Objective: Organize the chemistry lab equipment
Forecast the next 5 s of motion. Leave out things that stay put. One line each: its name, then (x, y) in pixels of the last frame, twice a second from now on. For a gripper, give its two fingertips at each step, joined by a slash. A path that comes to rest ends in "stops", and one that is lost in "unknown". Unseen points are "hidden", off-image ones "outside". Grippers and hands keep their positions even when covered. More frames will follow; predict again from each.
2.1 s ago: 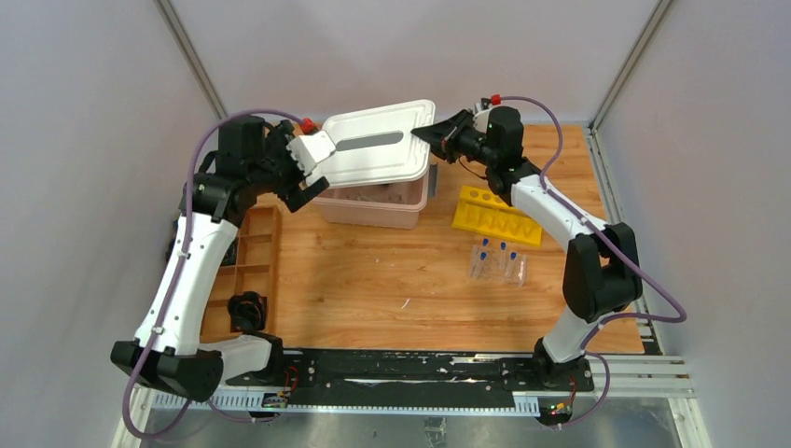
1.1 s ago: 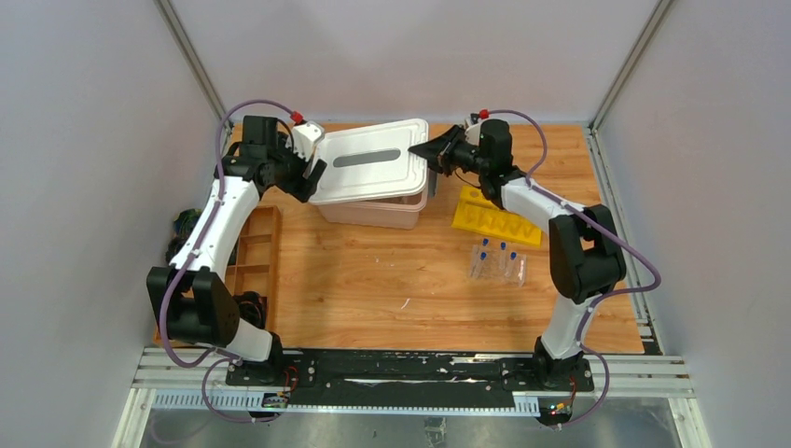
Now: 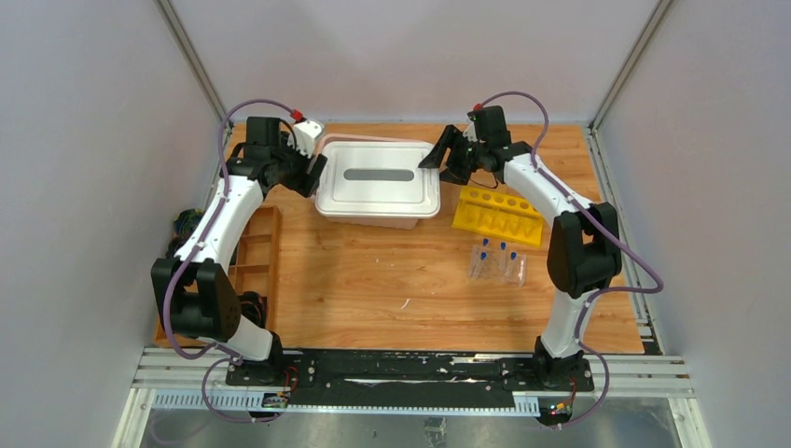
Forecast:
robot's left gripper: (295, 169)/(318, 184) (299, 167)/(322, 180) (302, 170)/(326, 183) (304, 167)/(329, 181) (298, 167)/(324, 181) (299, 170)/(323, 184) (301, 162)/(323, 173) (304, 154)/(325, 163) (300, 135)/(329, 148) (298, 180)/(317, 208) (300, 177)/(320, 206)
robot's right gripper: (422, 166)/(438, 178) (428, 172)/(447, 183) (426, 178)/(446, 186) (425, 182)/(441, 188) (424, 180)/(439, 188) (421, 179)/(434, 188) (419, 175)/(433, 183) (416, 162)/(431, 169) (421, 157)/(435, 163) (425, 153)/(434, 158) (429, 152)/(442, 159)

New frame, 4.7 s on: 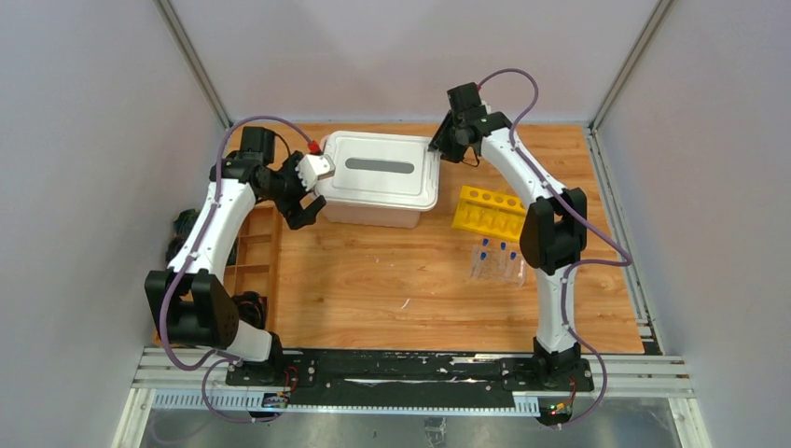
robot's left gripper: (300, 190)/(315, 221) (300, 154)/(323, 180) (302, 152)/(328, 169) (301, 148)/(327, 163) (299, 148)/(327, 163) (299, 149)/(328, 163) (301, 149)/(327, 163) (302, 150)/(327, 164) (303, 151)/(327, 164) (279, 135)/(309, 144) (297, 170)/(320, 167)
robot's right gripper: (431, 150)/(441, 157) (426, 151)/(439, 158) (419, 149)/(434, 156) (423, 149)/(443, 155) (426, 159)/(456, 170) (415, 166)/(441, 178) (412, 170)/(431, 184) (416, 171)/(427, 179) (413, 173)/(427, 178) (417, 172)/(430, 176) (419, 169)/(432, 171)

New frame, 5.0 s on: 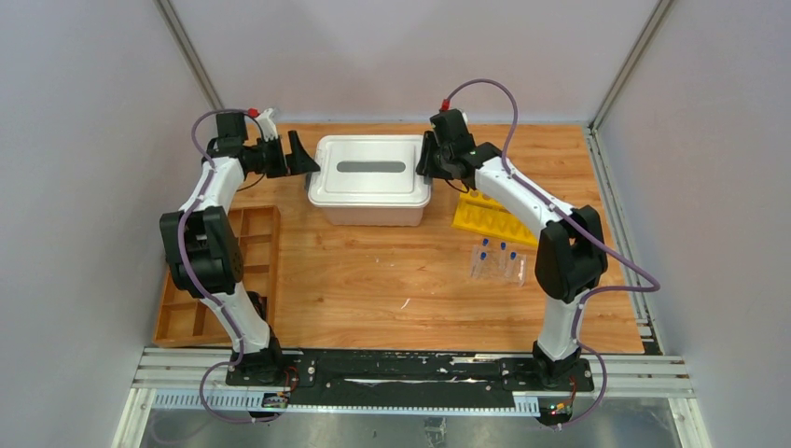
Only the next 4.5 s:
robot's left gripper: (298, 171)/(320, 167) (312, 178)/(329, 174) (313, 173)/(328, 172) (315, 169)/(329, 172) (296, 140)/(326, 148) (260, 168)/(297, 178) (278, 217)/(311, 223) (283, 220)/(314, 224) (276, 224)/(309, 228) (272, 215)/(306, 217)
robot's right gripper: (419, 170)/(432, 172) (419, 171)/(431, 173) (419, 171)/(432, 173) (421, 171)/(434, 172) (427, 154)/(460, 158) (533, 156)/(573, 168) (571, 217)/(607, 234) (567, 232)/(600, 249) (548, 223)/(582, 235) (527, 227)/(562, 231)

